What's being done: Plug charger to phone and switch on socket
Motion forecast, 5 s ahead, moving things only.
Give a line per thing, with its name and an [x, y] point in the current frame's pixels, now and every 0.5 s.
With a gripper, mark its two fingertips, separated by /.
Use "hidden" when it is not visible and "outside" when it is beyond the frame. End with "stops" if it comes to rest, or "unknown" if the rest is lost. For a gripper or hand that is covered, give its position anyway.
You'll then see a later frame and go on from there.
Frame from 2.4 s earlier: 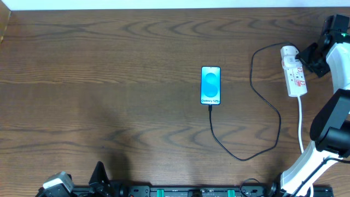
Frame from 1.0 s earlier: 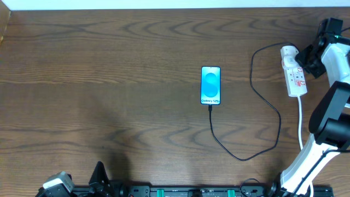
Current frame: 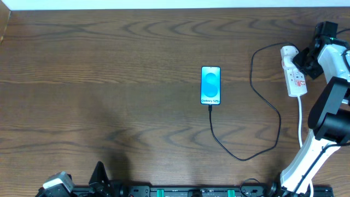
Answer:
right gripper: [292, 61]/[293, 59] [291, 61]/[293, 59] [291, 62]/[292, 60] [291, 62]/[292, 60] [291, 62]/[293, 60] [306, 55]/[307, 53] [299, 58]/[300, 56] [293, 61]/[294, 59] [291, 63]/[292, 61] stops

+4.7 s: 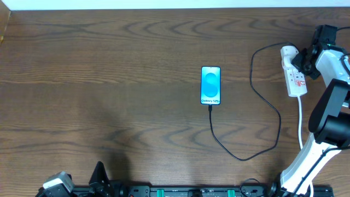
right gripper: [291, 63]/[292, 61] [290, 63]/[291, 61] [287, 64]/[288, 62] [282, 65]/[283, 63] [280, 66]/[281, 63] [283, 65]/[284, 63] [286, 65]/[287, 63] [287, 65]/[288, 63] [286, 66]/[287, 64] stops

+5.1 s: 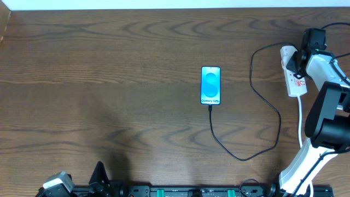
right gripper: [286, 68]/[287, 66] [285, 69]/[287, 67] [262, 67]/[264, 65] [286, 62]/[287, 60] [290, 61]/[291, 59] [290, 63]/[291, 61] [291, 59]/[293, 57] [293, 59]/[294, 56] [291, 60]/[292, 58] [293, 59]/[294, 57] [297, 58]/[298, 55]

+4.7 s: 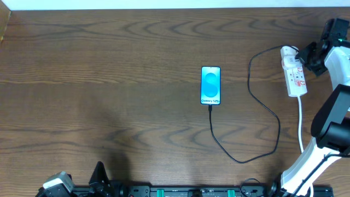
left gripper: [69, 175]/[100, 161] [69, 175]/[100, 161] [67, 183]/[99, 171] [66, 186]/[98, 174] [66, 186]/[98, 174] [66, 186]/[98, 174] [65, 184]/[98, 173] [64, 182]/[96, 172] [65, 166]/[97, 156] [73, 134]/[103, 125] [83, 119]/[110, 110]
right gripper: [295, 58]/[296, 56] [299, 57]/[300, 55] [339, 33]/[341, 30] [346, 22]/[349, 20] [345, 22]/[349, 20] [346, 24]/[349, 22] [344, 25]/[348, 23] [342, 25]/[346, 23] [341, 26]/[345, 24] [343, 29]/[348, 27] [345, 32]/[349, 29]

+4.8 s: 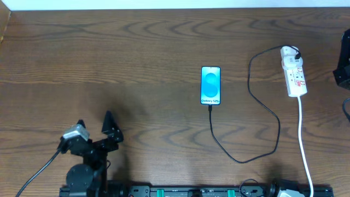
left gripper: [81, 120]/[108, 111] [85, 118]/[112, 109] [90, 115]/[115, 107] [91, 114]/[116, 106] [92, 114]/[117, 106] [91, 115]/[115, 106] [87, 116]/[112, 106] stops
right gripper: [345, 32]/[349, 30] [345, 32]/[349, 29] [345, 31]/[349, 29] [345, 31]/[349, 29] [345, 31]/[349, 29] [345, 28]/[349, 26] [337, 24]/[343, 20] [318, 40]/[323, 36] [302, 62]/[305, 59] [294, 80]/[298, 76] [286, 90]/[299, 87]

